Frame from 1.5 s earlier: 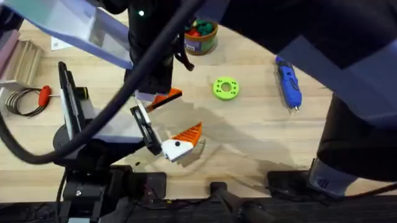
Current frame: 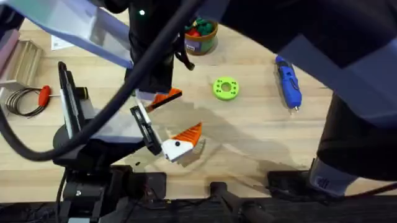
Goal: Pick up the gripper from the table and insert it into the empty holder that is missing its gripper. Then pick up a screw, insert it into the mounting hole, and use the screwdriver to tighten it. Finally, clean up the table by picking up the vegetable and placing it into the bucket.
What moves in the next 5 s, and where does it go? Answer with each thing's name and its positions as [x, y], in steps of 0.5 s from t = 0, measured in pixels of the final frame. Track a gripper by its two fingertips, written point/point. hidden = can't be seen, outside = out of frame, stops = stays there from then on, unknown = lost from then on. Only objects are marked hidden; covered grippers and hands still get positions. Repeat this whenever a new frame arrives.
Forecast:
small black screw: hidden hidden hidden hidden hidden [152, 96] [152, 96] [152, 96] [152, 96] [152, 97] [158, 107]
robot's left gripper: [183, 95]/[202, 124] [183, 95]/[202, 124] [183, 95]/[202, 124] [183, 95]/[202, 124] [184, 96]/[203, 125] [184, 96]/[203, 125] [184, 96]/[203, 125] [184, 96]/[203, 125] [184, 96]/[203, 125] [184, 96]/[203, 125] [193, 110]/[193, 110]
robot's right gripper: [149, 90]/[149, 90] [149, 90]/[149, 90] [150, 90]/[150, 90] [149, 93]/[149, 93] [148, 103]/[153, 76] [164, 99]/[172, 68] [192, 88]/[212, 61] [252, 79]/[283, 71] [274, 71]/[308, 70] [286, 70]/[319, 74] [279, 74]/[311, 78]

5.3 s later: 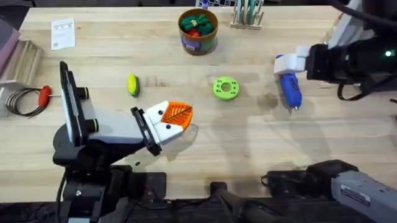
blue electric screwdriver: [288, 82] [288, 82] [288, 82] [288, 82] [289, 82] [293, 78] [303, 50] [287, 14] [235, 12] [204, 27] [172, 42]
robot's right gripper: [281, 70]/[314, 74] [288, 66]/[320, 68] [278, 67]/[305, 64] [275, 74]/[300, 72] [279, 75]/[294, 73] [287, 74]/[287, 74] [310, 31]/[310, 31] outside outside outside outside

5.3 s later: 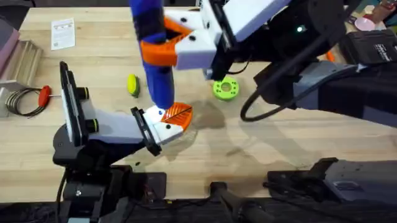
blue electric screwdriver: [153, 51] [151, 56] [147, 57] [143, 55] [140, 56] [139, 58] [139, 58] [133, 50] [125, 36] [117, 21] [163, 33]
robot's right gripper: [137, 35]/[137, 35] [134, 49]/[134, 49] [130, 55]/[130, 55] [125, 54]/[125, 54] [122, 59]/[122, 59] [122, 59]/[122, 59] [123, 60]/[123, 60] [122, 61]/[122, 61] [122, 61]/[122, 61] outside outside

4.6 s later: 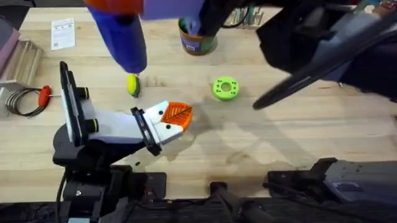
blue electric screwdriver: [115, 19] [175, 37] [235, 56] [283, 74] [284, 84] stops
small black screw: [161, 113] [161, 113] [161, 113] [161, 113] [161, 113] [158, 107] [135, 91] [107, 72] hidden hidden hidden
robot's left gripper: [193, 110]/[193, 110] [193, 110]/[193, 110] [193, 110]/[193, 110] [193, 110]/[193, 110] [193, 110]/[193, 110] [193, 110]/[193, 110] [183, 94]/[202, 123] [149, 73]/[180, 91] [120, 63]/[153, 66] [97, 62]/[132, 61] [114, 84]/[142, 80]
robot's right gripper: outside outside [246, 28]/[246, 28] [269, 71]/[269, 71] [271, 85]/[271, 85] [269, 95]/[269, 69] [260, 58]/[285, 29] [285, 58]/[325, 42] [285, 79]/[322, 65] stops

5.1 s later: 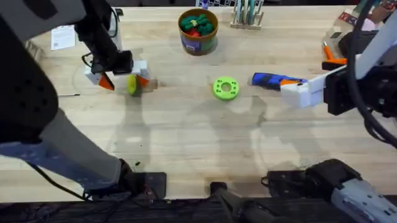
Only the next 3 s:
yellow and green toy corn: [133, 85] [133, 85] [138, 81] [164, 59] [189, 37] [206, 24] [210, 24]
robot's left gripper: [117, 88]/[144, 84] [129, 88]/[141, 85] [137, 74]/[137, 74] [159, 2]/[159, 2] outside [193, 13]/[218, 15] [168, 4]/[204, 8]

